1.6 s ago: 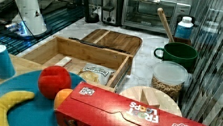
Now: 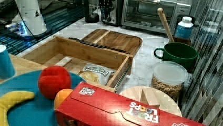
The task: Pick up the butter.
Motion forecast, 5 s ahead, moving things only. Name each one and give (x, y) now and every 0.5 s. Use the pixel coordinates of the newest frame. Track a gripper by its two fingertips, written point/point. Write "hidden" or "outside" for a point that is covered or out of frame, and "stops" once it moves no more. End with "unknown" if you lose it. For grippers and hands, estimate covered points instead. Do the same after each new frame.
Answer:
black robot gripper: (104, 19)/(106, 19) (91, 24)/(94, 25) (79, 29)/(82, 30) (65, 31)/(80, 34) (46, 30)/(73, 39) (47, 40)/(71, 48) (47, 50)/(69, 57) (49, 55)/(68, 61) (51, 59)/(66, 65) (53, 64)/(64, 69) (54, 64)/(63, 68)

